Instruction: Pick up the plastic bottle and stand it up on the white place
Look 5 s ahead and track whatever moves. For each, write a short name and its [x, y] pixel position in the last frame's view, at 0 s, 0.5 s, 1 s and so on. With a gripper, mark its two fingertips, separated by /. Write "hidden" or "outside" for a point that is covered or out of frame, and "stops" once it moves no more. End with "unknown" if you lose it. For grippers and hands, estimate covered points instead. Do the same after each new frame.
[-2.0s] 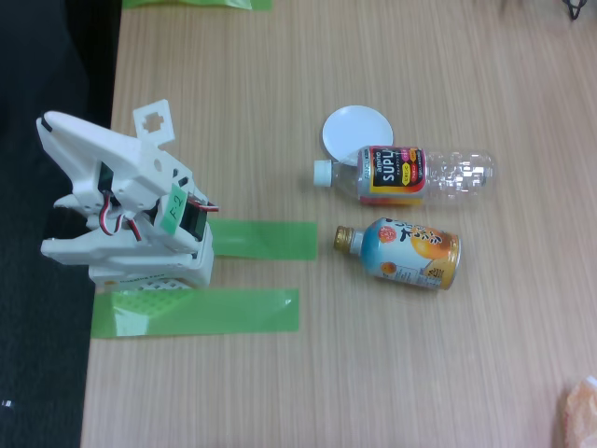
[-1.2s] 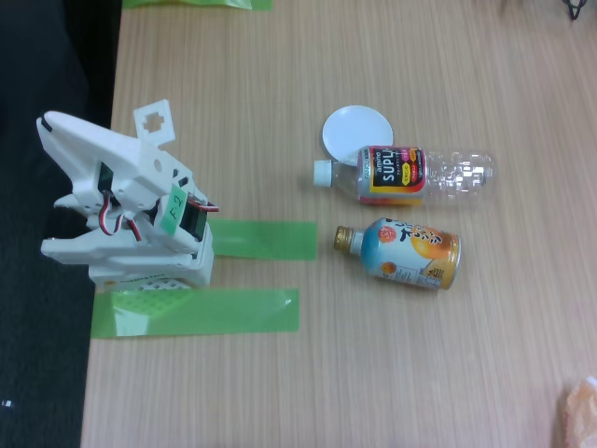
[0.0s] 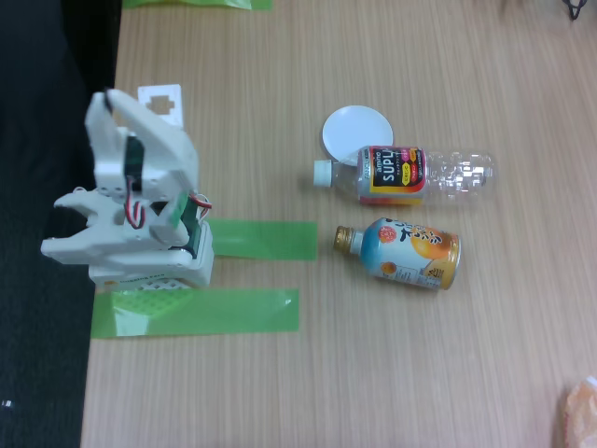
gripper: [112, 93]/[112, 93] [201, 91]/[200, 91] [253, 112]/[253, 112] [288, 148]/[288, 147] [309, 193]/[308, 169] [305, 200]/[315, 177] [359, 191]/[372, 160] [355, 189]/[362, 160] [346, 247]/[351, 219] [318, 164]/[309, 138] [304, 164]/[297, 120]

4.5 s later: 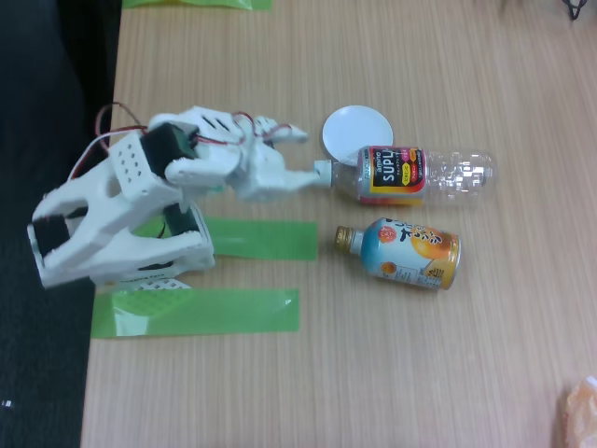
gripper: [318, 164]/[309, 138] [304, 164]/[297, 120] [311, 170]/[306, 129] [327, 183]/[323, 143] [327, 196]/[325, 156] [325, 205]/[324, 166] [336, 198]/[334, 161] [336, 197]/[333, 160] [330, 203]/[328, 167] [336, 202]/[333, 166] [336, 202]/[335, 181]

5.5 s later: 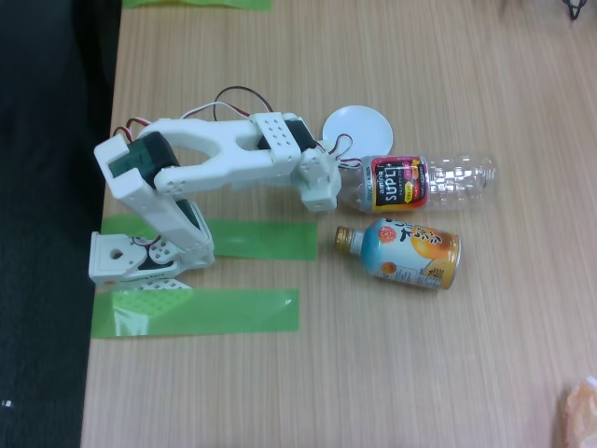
clear plastic bottle with red and yellow label: [409, 183] [409, 184] [412, 180] [418, 132] [463, 110] [471, 105] [468, 100] stops
gripper: [336, 202]/[335, 182] [336, 202]/[335, 186] [339, 200]/[338, 184] [360, 145]/[356, 129] [371, 141]/[370, 126] [391, 134]/[387, 95] [442, 164]/[441, 123] [474, 177]/[455, 148] [472, 149]/[450, 124] [449, 141]/[425, 119] [442, 149]/[419, 127]

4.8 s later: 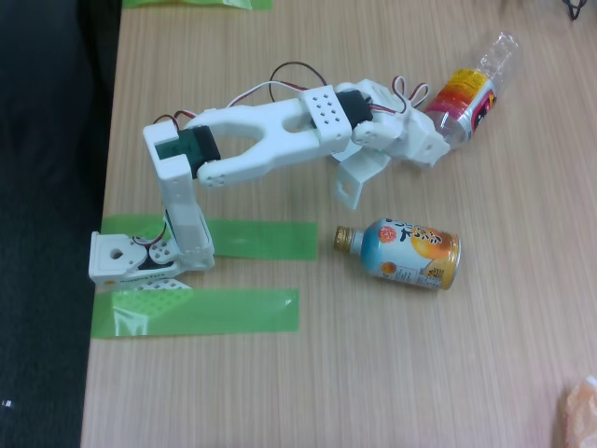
gripper: [448, 147]/[425, 125] [436, 160]/[414, 139] [447, 149]/[424, 129] [447, 154]/[424, 134] [449, 152]/[427, 132] [447, 155]/[425, 136] [447, 156]/[425, 136] [449, 159]/[427, 139] [444, 160]/[431, 149] stops

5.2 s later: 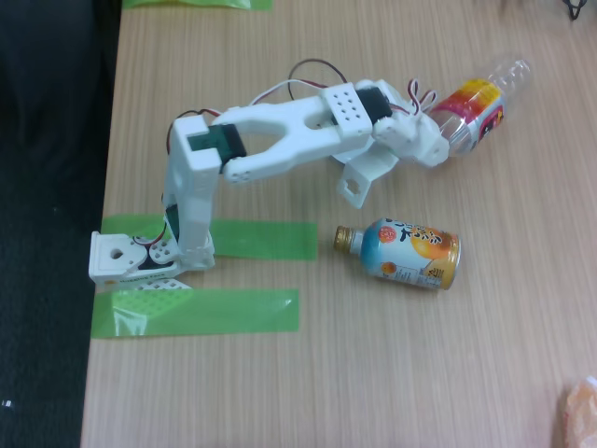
clear plastic bottle with red and yellow label: [474, 111] [471, 150] [407, 121] [406, 104] [411, 92] [402, 89] [368, 96] [335, 104] [315, 105] [319, 100] [321, 108]
gripper: [444, 156]/[431, 143] [441, 162]/[429, 147] [378, 125]/[366, 109] [367, 106]/[354, 90] [385, 75]/[373, 60] [361, 91]/[349, 76] [323, 74]/[309, 61] [307, 76]/[294, 60] [281, 93]/[267, 77] [286, 84]/[273, 69] [289, 91]/[276, 76]

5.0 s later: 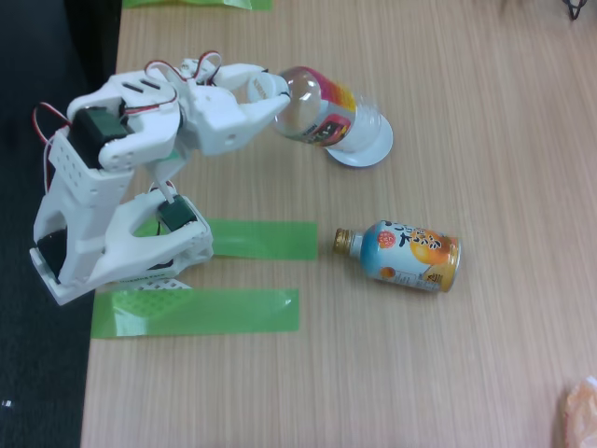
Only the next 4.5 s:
clear plastic bottle with red and yellow label: [321, 108] [325, 81] [324, 95] [326, 100] [331, 102] [331, 107] [333, 110] [335, 114] [330, 111] [324, 105]
gripper: [290, 92]/[277, 77] [295, 68]/[280, 54] [299, 78]/[285, 65] [304, 81]/[290, 67] [309, 85]/[296, 72] [313, 94]/[301, 80] [319, 101]/[306, 85] [319, 98]/[306, 81] [319, 94]/[305, 78] [308, 81]/[293, 66]

